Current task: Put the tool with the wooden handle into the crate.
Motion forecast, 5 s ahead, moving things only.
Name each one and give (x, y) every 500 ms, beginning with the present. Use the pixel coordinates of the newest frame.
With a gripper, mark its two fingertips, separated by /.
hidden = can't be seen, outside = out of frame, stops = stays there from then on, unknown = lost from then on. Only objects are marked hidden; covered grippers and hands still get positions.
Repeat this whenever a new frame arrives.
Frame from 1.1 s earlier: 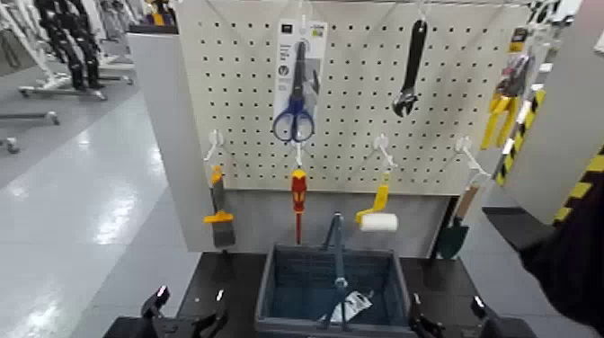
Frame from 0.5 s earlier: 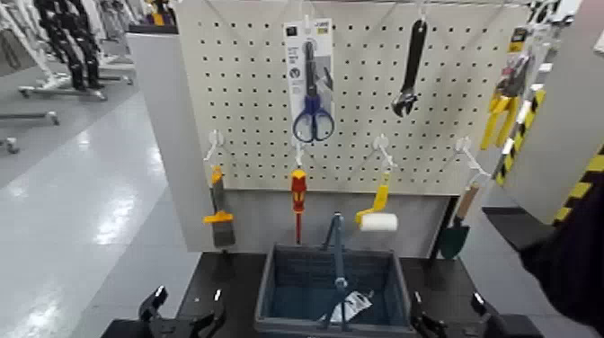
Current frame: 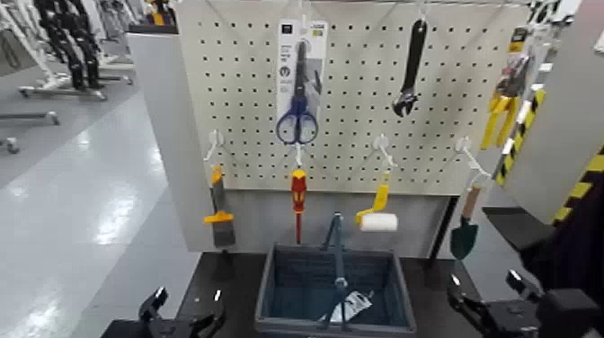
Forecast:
green trowel with wooden handle: (466, 225) (465, 225) (463, 225) (462, 225) (462, 225) (461, 224) (463, 223) (466, 220) (468, 218) (454, 224) (427, 236)
robot's right gripper: (450, 284)/(508, 278) (468, 261)/(521, 249) (470, 239)/(516, 223) (461, 227)/(500, 209) (449, 218)/(479, 202) (450, 207)/(458, 203) (453, 204)/(455, 203) (457, 201)/(459, 200) (460, 200)/(463, 199) (449, 199)/(452, 198) (430, 208)/(433, 207)

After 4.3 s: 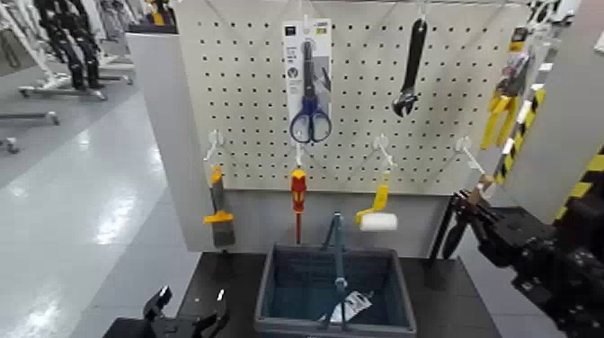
green trowel with wooden handle: (465, 219) (438, 231) (411, 243) (383, 255) (369, 260) (351, 282) (347, 303) (349, 309) stops
robot's right gripper: (456, 200)/(458, 199) (441, 202)/(443, 201) (414, 219)/(416, 219) (383, 232)/(385, 232) (366, 239)/(368, 239) (358, 242)/(368, 241) (363, 242)/(392, 237) (374, 243)/(415, 236) (389, 260)/(437, 254) (400, 281)/(453, 276) (402, 301)/(457, 297)

